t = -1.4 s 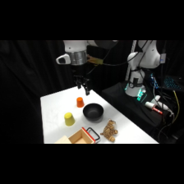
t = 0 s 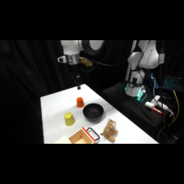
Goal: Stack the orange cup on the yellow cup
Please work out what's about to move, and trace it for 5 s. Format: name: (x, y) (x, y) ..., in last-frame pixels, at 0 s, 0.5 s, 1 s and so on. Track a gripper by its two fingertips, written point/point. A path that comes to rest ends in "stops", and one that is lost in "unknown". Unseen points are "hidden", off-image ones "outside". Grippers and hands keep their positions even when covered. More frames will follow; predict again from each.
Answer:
orange cup: (80, 102) (80, 102) (80, 102) (80, 102) (80, 102) (80, 102) (80, 103) (79, 99) (74, 95) (68, 98) (64, 105)
gripper: (76, 83)/(79, 89) (76, 84)/(77, 89) (77, 90)/(77, 95) (80, 95)/(80, 100) (81, 97)/(82, 102) (81, 97)/(81, 103) (80, 99)/(80, 103) (79, 96)/(80, 100) (74, 90)/(76, 95) (66, 93)/(69, 98) (62, 99)/(65, 105)

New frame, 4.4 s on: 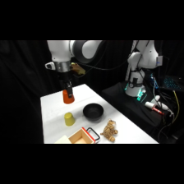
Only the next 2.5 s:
orange cup: (68, 97) (65, 103) (65, 109) (68, 115) (69, 117) (69, 118)
gripper: (68, 92)/(70, 97) (63, 98)/(66, 104) (63, 104)/(66, 110) (66, 108)/(70, 114) (67, 108)/(71, 115) (65, 104)/(70, 111)

